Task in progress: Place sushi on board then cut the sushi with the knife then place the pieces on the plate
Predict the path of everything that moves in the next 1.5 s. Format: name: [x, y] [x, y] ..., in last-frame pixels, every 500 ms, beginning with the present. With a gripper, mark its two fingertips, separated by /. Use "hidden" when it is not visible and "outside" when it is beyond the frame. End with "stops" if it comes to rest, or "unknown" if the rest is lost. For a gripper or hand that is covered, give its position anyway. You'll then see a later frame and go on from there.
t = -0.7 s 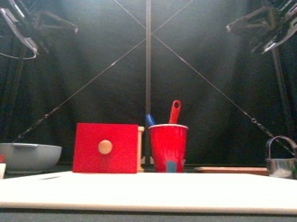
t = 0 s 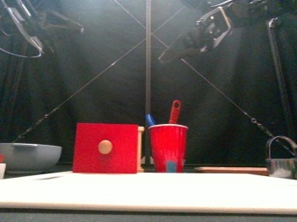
left gripper: [82, 31]/[81, 30] [83, 33]/[82, 32] [80, 44]/[79, 43] [78, 52]/[77, 51]
right gripper: [160, 59]/[162, 62] [139, 77]/[142, 79] [140, 100]/[155, 106] [114, 115]/[132, 121]

